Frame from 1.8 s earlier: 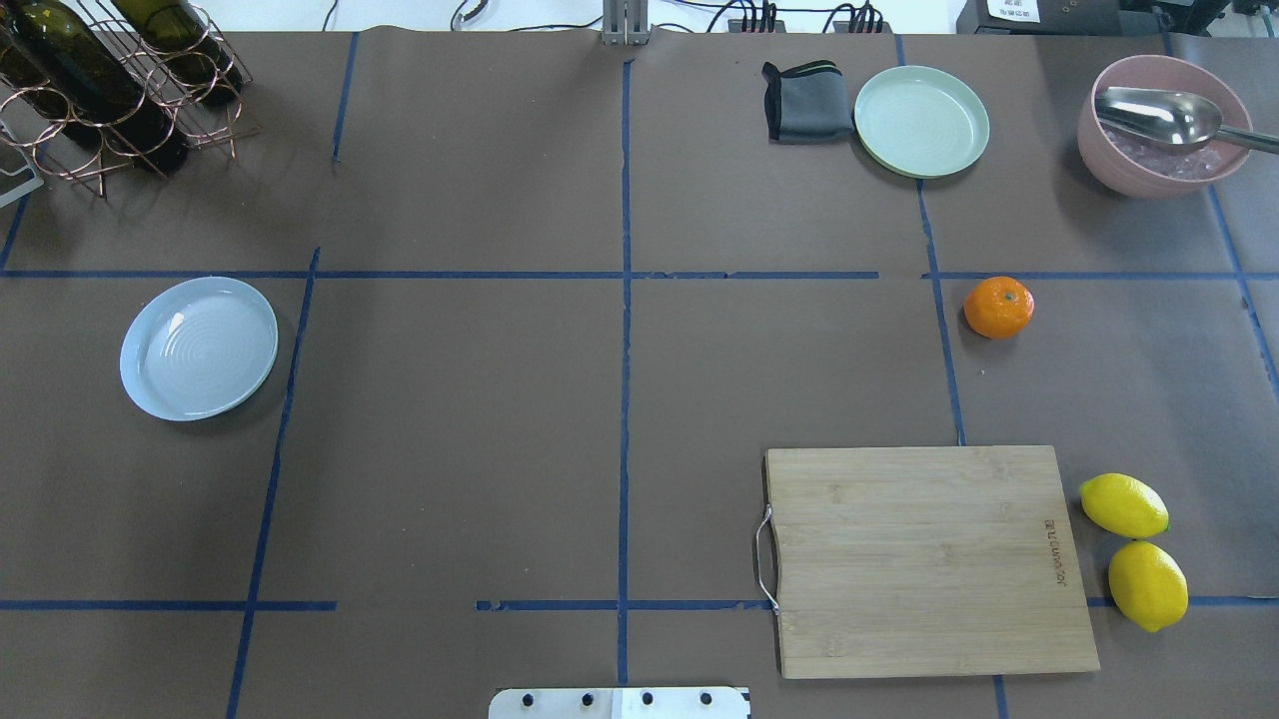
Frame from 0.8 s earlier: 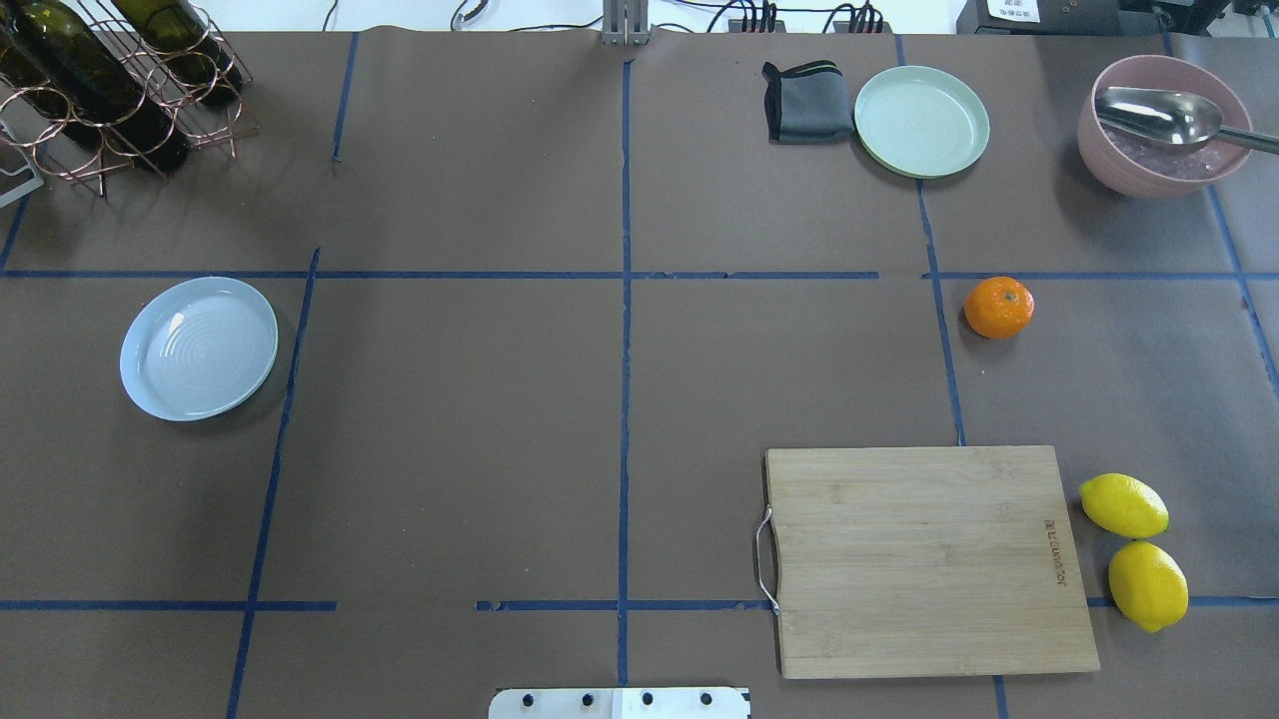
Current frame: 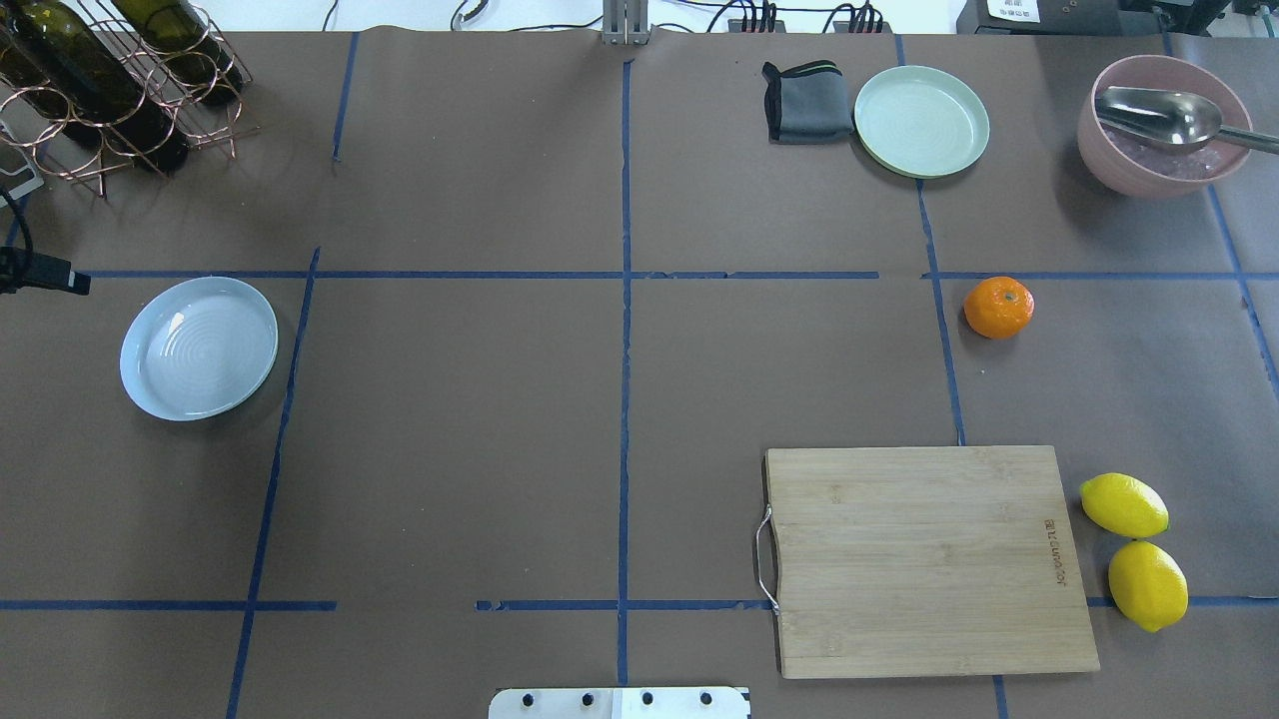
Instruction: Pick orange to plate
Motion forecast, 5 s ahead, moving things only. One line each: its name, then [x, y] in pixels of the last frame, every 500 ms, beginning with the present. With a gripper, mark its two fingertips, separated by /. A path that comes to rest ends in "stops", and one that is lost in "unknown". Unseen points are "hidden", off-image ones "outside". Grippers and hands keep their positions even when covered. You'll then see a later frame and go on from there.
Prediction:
light blue plate: [200, 347] [200, 347] [200, 347] [201, 347] [202, 347] [216, 339] [234, 337] [251, 321] [346, 254] [509, 260] [622, 310]
robot's left gripper: [16, 284]/[84, 286] [72, 315]/[135, 313] [97, 323]/[157, 321] [117, 325]/[174, 325] [131, 327]/[176, 327] [144, 328]/[172, 328] [159, 328]/[160, 328] [166, 321]/[168, 321] [254, 240]/[256, 239] [444, 272]/[446, 271] [551, 332]/[553, 331]
robot's right gripper: outside outside outside outside outside outside outside outside outside [1227, 218]/outside [1171, 230]/[1247, 243]

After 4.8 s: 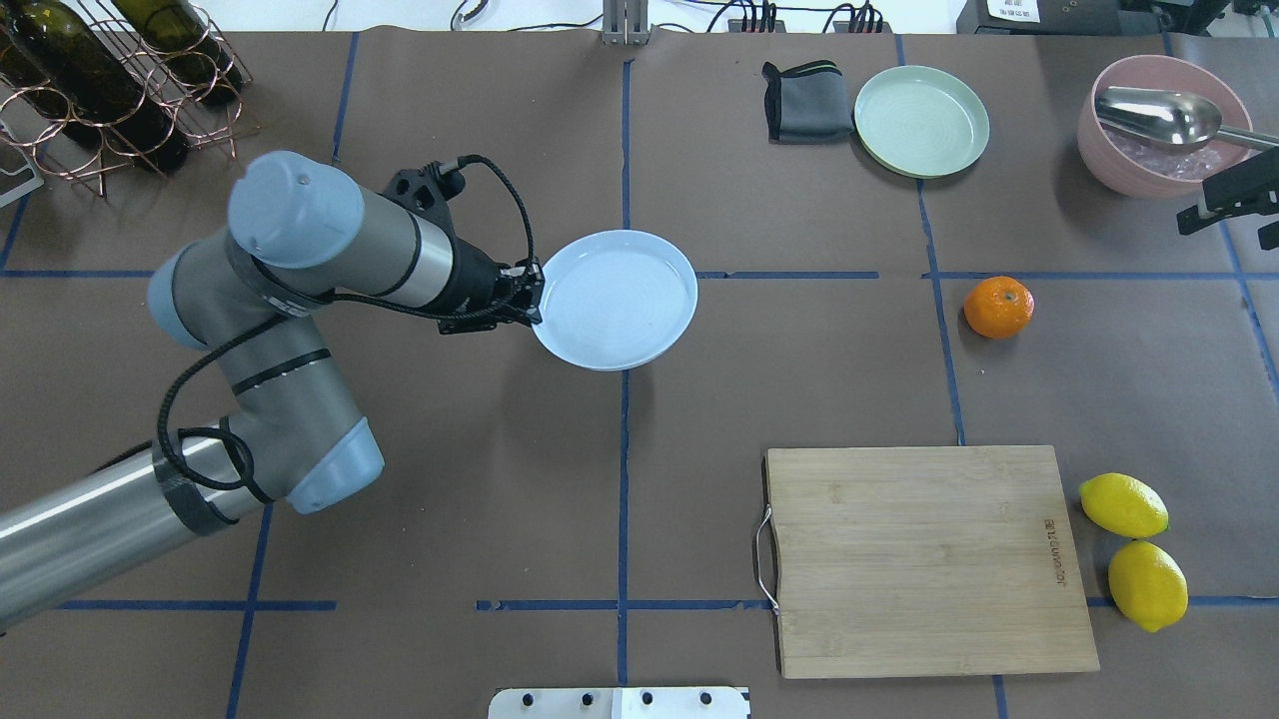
light blue plate: [614, 300] [628, 322] [620, 338] stops
orange: [999, 308] [999, 308] [999, 308] [999, 308] [999, 308] [999, 308] [999, 308] [999, 308] [998, 306] [981, 282] [933, 242]
robot's left gripper: [527, 314]/[529, 313] [551, 339]/[553, 338] [537, 343]/[553, 337] [475, 304]/[544, 284] [435, 267]/[509, 250] [423, 249]/[499, 231] [419, 243]/[494, 224] [418, 242]/[493, 223] [419, 242]/[494, 222] [407, 227]/[482, 206] [320, 190]/[396, 187]
robot's right gripper: [1185, 227]/[1261, 240] [1166, 232]/[1243, 245] [1158, 236]/[1235, 248] [1115, 267]/[1193, 274] [1048, 275]/[1121, 274] [972, 291]/[1042, 281] [972, 305]/[1039, 290] [972, 309]/[1039, 294] [971, 312]/[1034, 297] [959, 284]/[1012, 272] [912, 234]/[968, 231]

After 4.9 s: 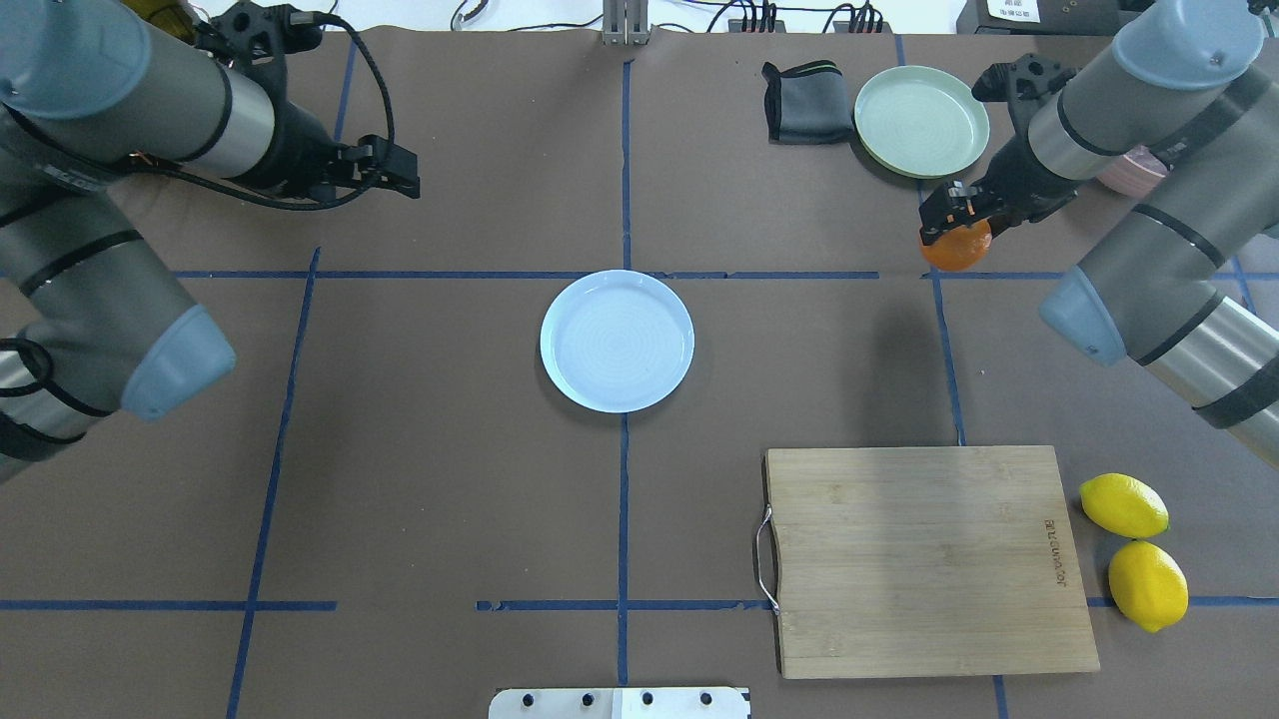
orange: [955, 240] [810, 257] [646, 290] [611, 315] stops
robot's left gripper: [340, 195]/[416, 189] [200, 164]/[276, 174] [131, 154]/[209, 168] [121, 151]/[200, 166] [118, 153]/[195, 170] [64, 178]/[141, 196] outside outside outside outside outside
robot's right gripper: [926, 241]/[981, 236] [785, 242]/[844, 251] [623, 280]/[679, 296] [584, 304]/[639, 321] [598, 298]/[668, 316] [763, 263]/[845, 264] [966, 236]/[1052, 225] [1180, 229]/[1260, 214] outside outside outside

